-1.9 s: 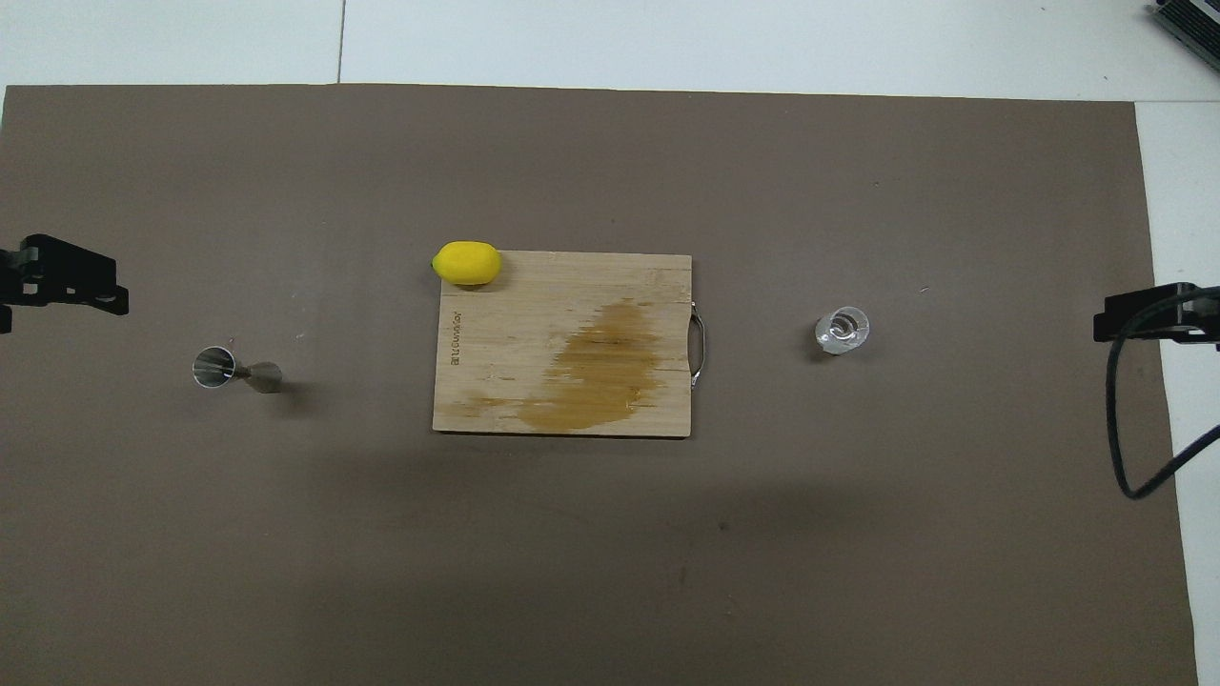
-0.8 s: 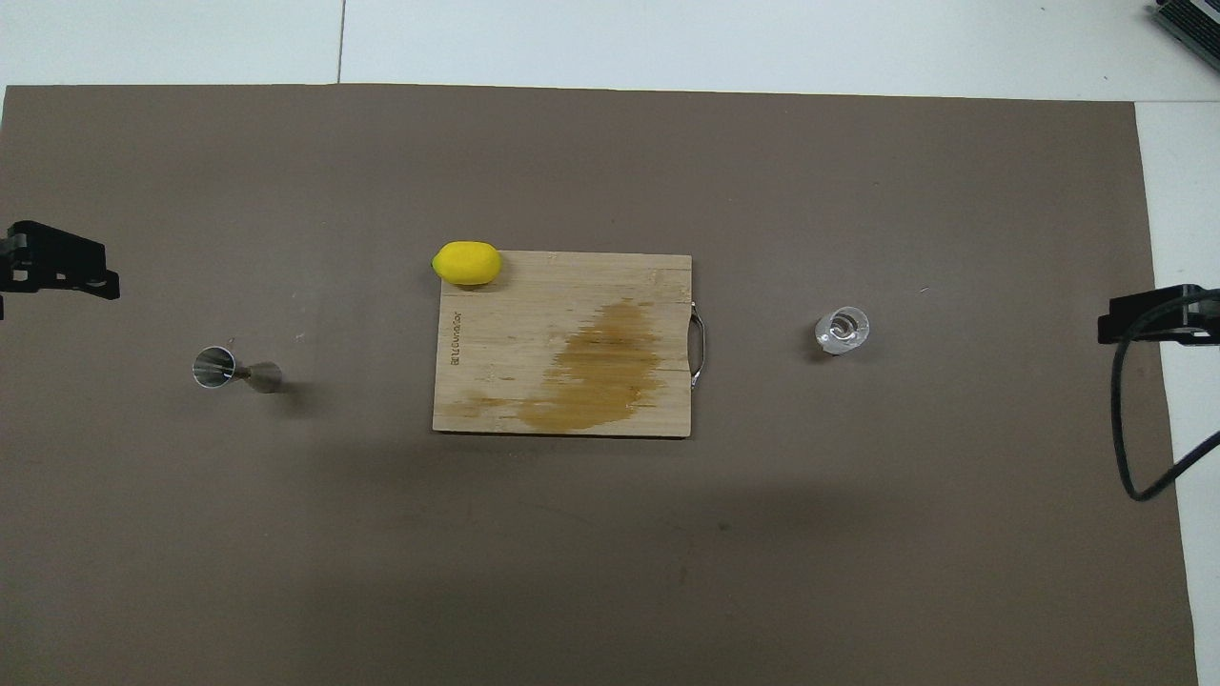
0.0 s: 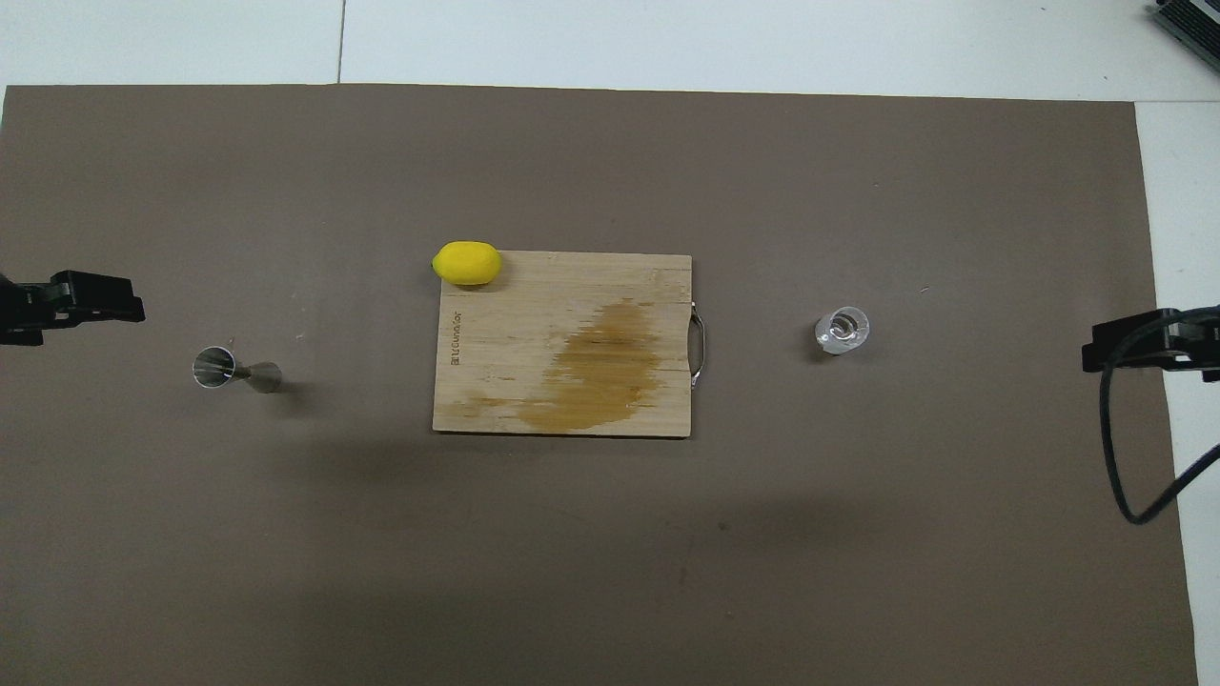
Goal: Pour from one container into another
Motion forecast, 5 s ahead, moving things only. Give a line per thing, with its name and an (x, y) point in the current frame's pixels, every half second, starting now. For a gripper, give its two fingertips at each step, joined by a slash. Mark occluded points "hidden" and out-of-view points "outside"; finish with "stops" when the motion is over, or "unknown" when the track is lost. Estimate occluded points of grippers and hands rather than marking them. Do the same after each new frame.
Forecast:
robot's left gripper: (132, 308)/(36, 331) (139, 321)/(42, 343) (167, 324)/(69, 342) (180, 335)/(110, 368) (171, 336)/(131, 348) (134, 341)/(125, 310) (130, 376)/(136, 309) (153, 397)/(154, 319) (173, 418)/(169, 343) (193, 416)/(181, 343) (211, 416)/(197, 344)
robot's right gripper: (1206, 368)/(1093, 359) (1120, 384)/(1039, 348) (1032, 393)/(994, 326) (1044, 389)/(1029, 313) (988, 389)/(981, 314) (933, 373)/(934, 305) (894, 372)/(893, 306) (868, 352)/(868, 288) (856, 351)/(855, 289) (841, 348)/(840, 286) (837, 345)/(837, 291)

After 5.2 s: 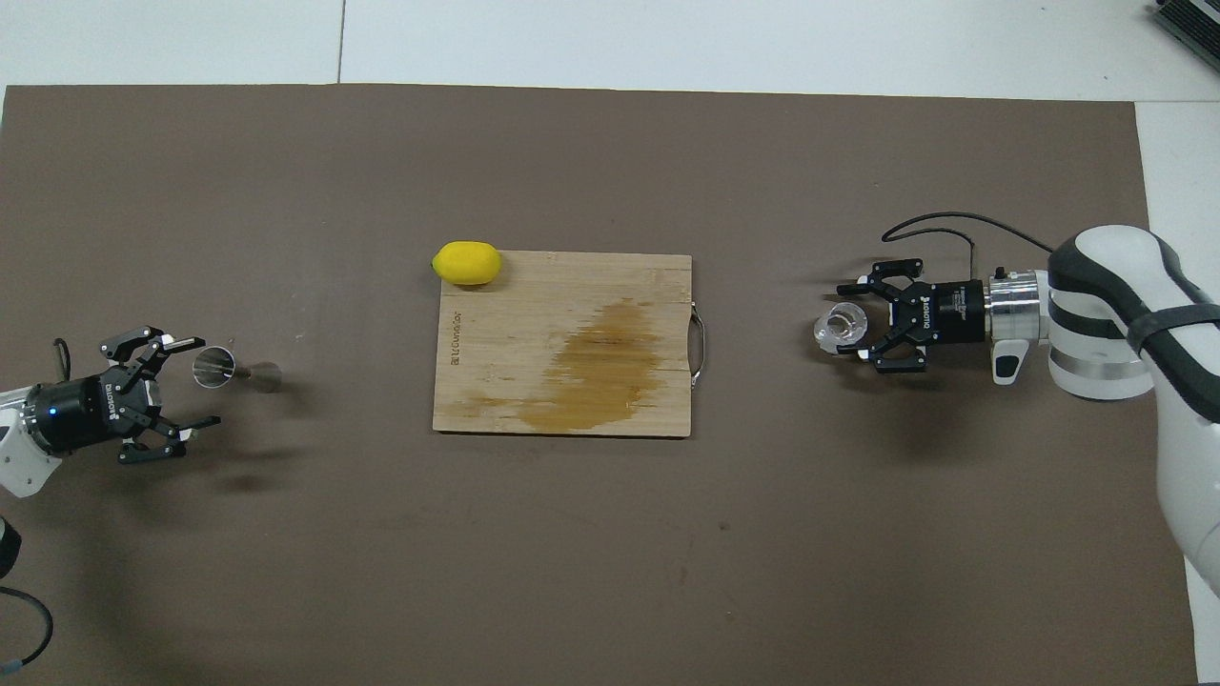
metal jigger: (234, 372) (234, 372) (236, 373) (238, 375) (240, 376) (263, 370) (322, 348) (401, 344) (488, 336) (565, 329) (587, 334)
clear shot glass: (839, 330) (839, 330) (839, 330) (839, 330) (838, 327) (835, 322) (827, 320) (833, 313) (816, 313) (788, 317) (760, 318)
robot's left gripper: (213, 415)/(199, 343) (228, 412)/(214, 341) (232, 406)/(220, 345) (235, 393)/(227, 354) (235, 394)/(228, 355) (249, 386)/(244, 347) (319, 362)/(315, 322) (408, 356)/(404, 317) (495, 340)/(486, 301) (591, 342)/(578, 304) (604, 341)/(587, 304)
robot's right gripper: (836, 346)/(836, 292) (833, 349)/(832, 295) (833, 350)/(832, 296) (832, 350)/(831, 296) (832, 351)/(831, 297) (826, 341)/(826, 308) (817, 339)/(815, 304) (822, 331)/(817, 291) (822, 340)/(815, 298) (781, 344)/(773, 302) (755, 343)/(747, 301)

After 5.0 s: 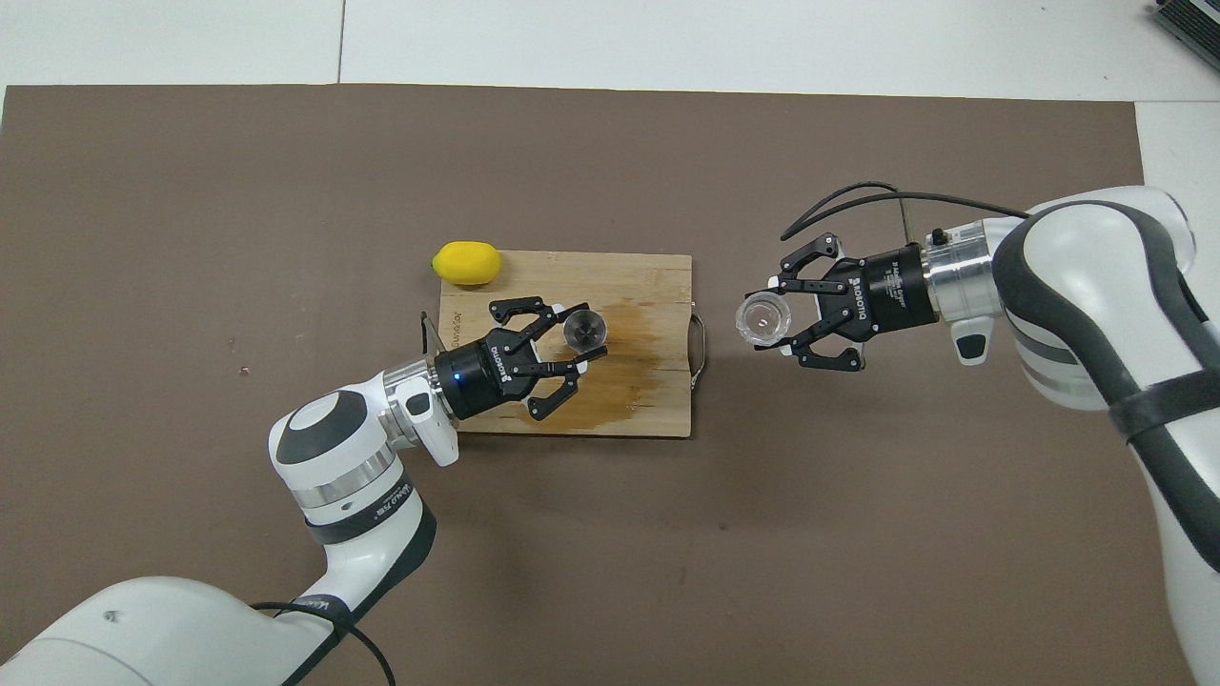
clear shot glass: (762, 318) (741, 316) (714, 321) (690, 336) (681, 335) (669, 329) (653, 327) (641, 324) (644, 322) (637, 322) (633, 322)
robot's left gripper: (603, 342)/(587, 305) (619, 346)/(602, 309) (620, 349)/(601, 309) (618, 359)/(591, 304) (603, 356)/(569, 292) (557, 366)/(528, 301) (492, 386)/(468, 318) (398, 408)/(381, 335) (280, 423)/(275, 346) (161, 419)/(176, 334) (28, 410)/(57, 315)
robot's right gripper: (756, 344)/(748, 302) (735, 342)/(728, 300) (712, 346)/(703, 303) (693, 361)/(681, 319) (681, 364)/(669, 323) (674, 355)/(663, 313) (660, 348)/(651, 306) (648, 346)/(640, 305) stops

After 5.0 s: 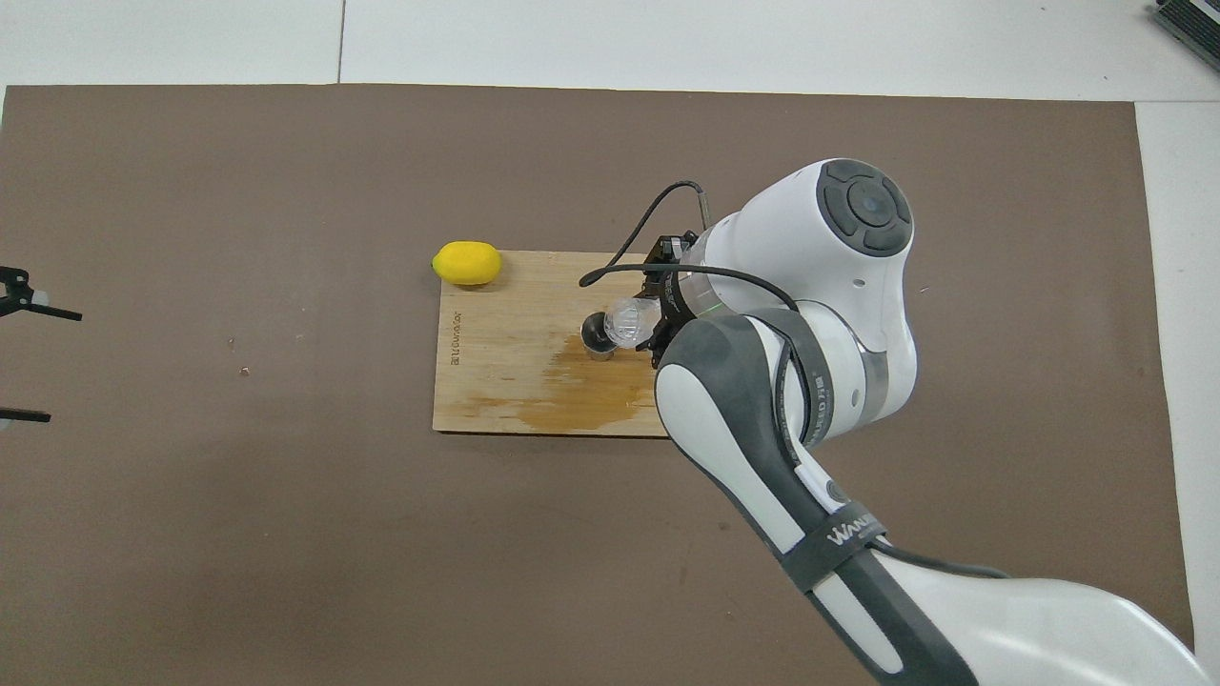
robot's left gripper: (37, 411)/(65, 318) outside/(5, 305) (15, 404)/(10, 294) (74, 417)/(9, 343) (79, 406)/outside (65, 359)/outside (30, 351)/outside (34, 343)/outside (60, 308)/outside stops

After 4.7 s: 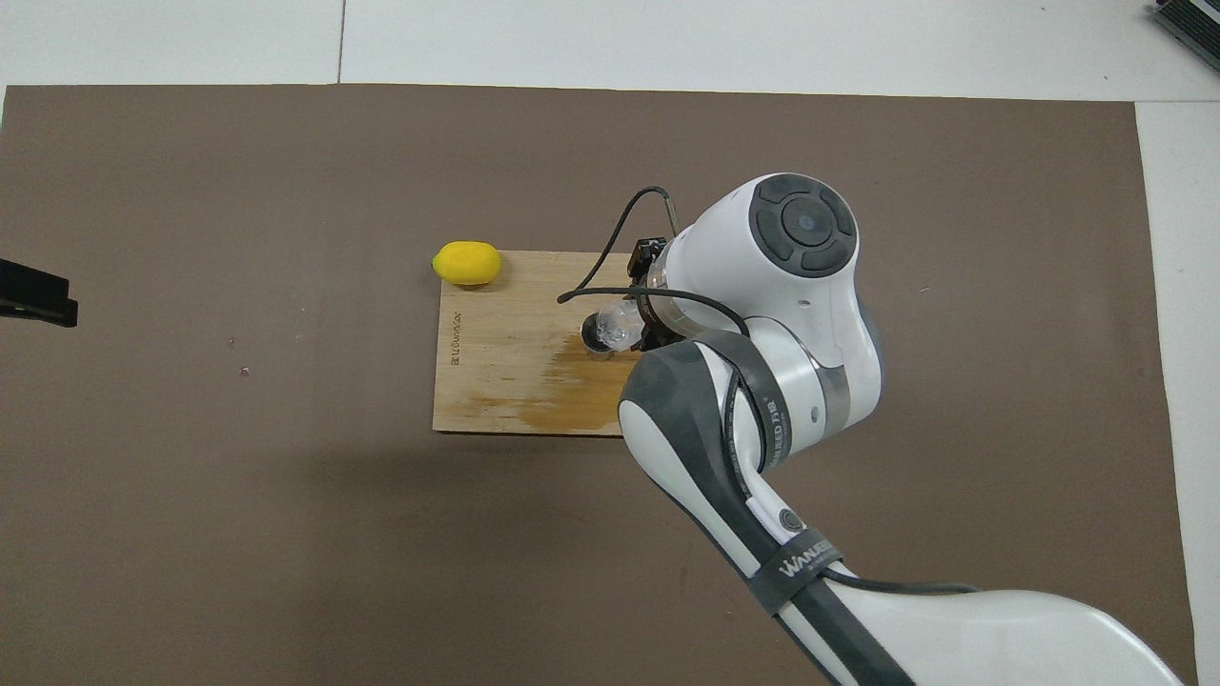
clear shot glass: (621, 324) (651, 303) (711, 264) (793, 275) (859, 299) (863, 312) (854, 318) (845, 324) (839, 330) stops
robot's right gripper: (639, 343)/(632, 302) (658, 327)/(653, 284) (712, 291)/(709, 248) (782, 291)/(782, 249) (846, 321)/(845, 281) (866, 338)/(866, 301) (839, 336)/(840, 300) (829, 344)/(830, 308) (825, 350)/(826, 315) (821, 372)/(819, 307) (857, 372)/(846, 303)

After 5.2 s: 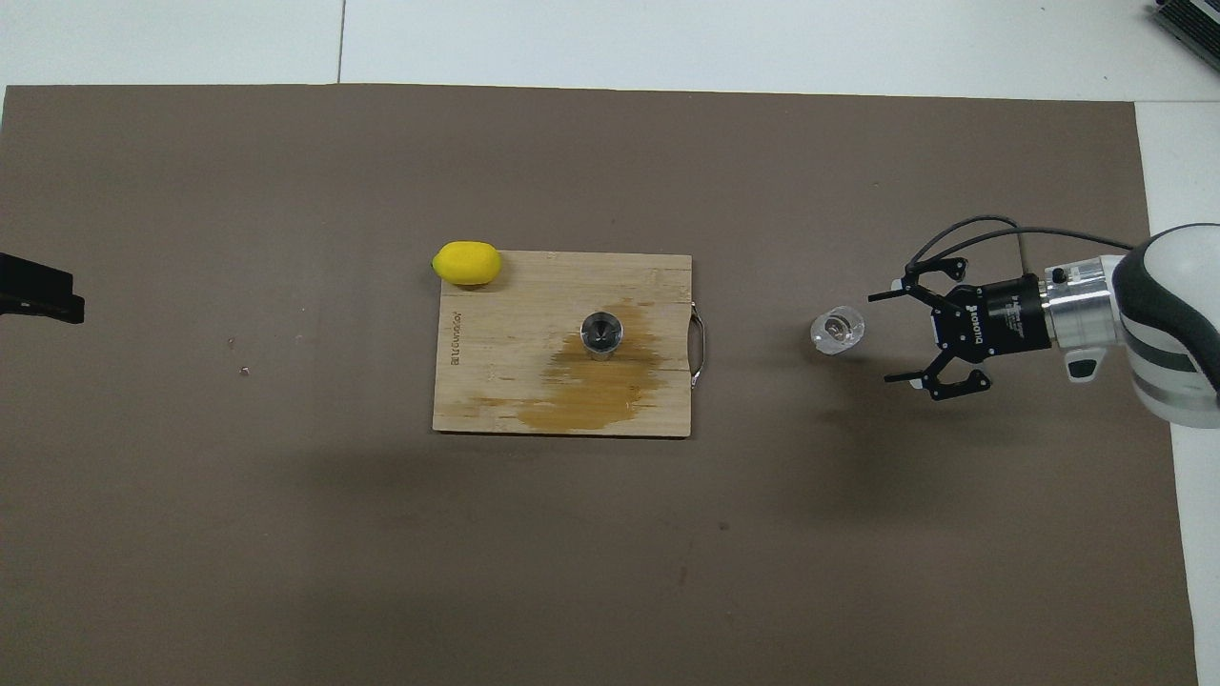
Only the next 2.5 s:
robot's right gripper: (886, 375)/(870, 303) (983, 389)/(943, 320) (1000, 362)/(933, 316) (1062, 316)/(972, 297) (1198, 336)/(1086, 321) (1183, 346)/(1072, 334)

